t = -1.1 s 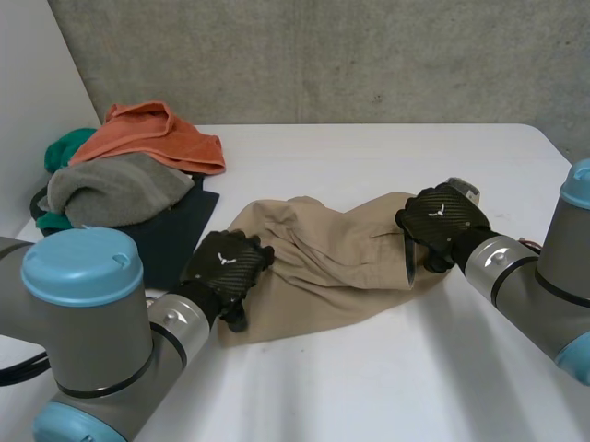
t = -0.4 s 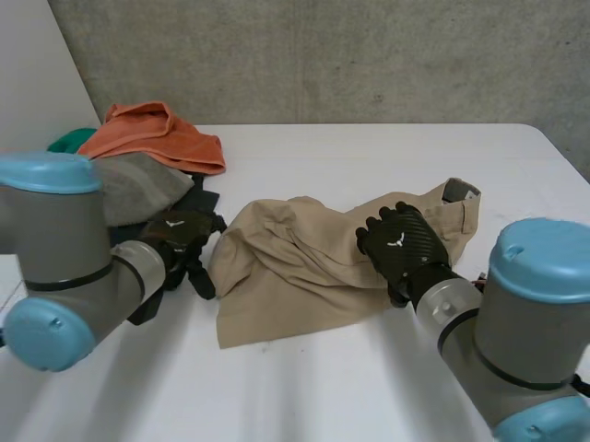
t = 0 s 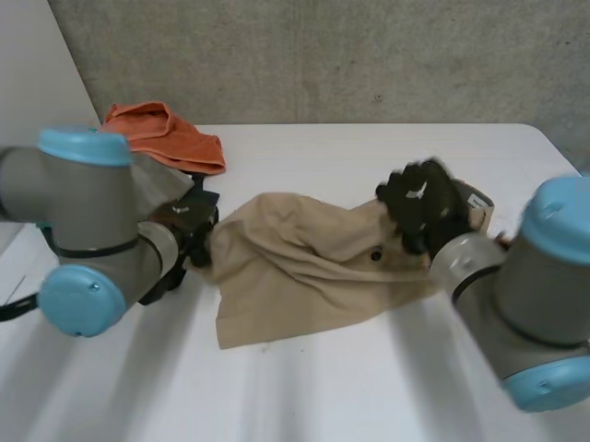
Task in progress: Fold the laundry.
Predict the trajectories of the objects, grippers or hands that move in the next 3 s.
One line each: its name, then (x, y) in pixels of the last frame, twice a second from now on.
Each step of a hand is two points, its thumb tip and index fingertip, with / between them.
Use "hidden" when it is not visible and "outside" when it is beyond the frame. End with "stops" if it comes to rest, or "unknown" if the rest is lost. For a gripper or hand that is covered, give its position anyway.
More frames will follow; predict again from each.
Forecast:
khaki shorts: (336, 260) (358, 283) (367, 69) (337, 202) (361, 302) (375, 274) (370, 274)
left robot hand: (202, 263)/(212, 237) (195, 298)/(222, 267) outside (228, 236)/(247, 206) (230, 364)/(248, 338) (276, 202)/(294, 168) (280, 219)/(305, 172)
right robot hand: (412, 248)/(386, 206) (520, 263)/(488, 240) outside (476, 203)/(458, 182) (528, 345)/(499, 325) (502, 256)/(487, 223) (465, 281)/(448, 240)

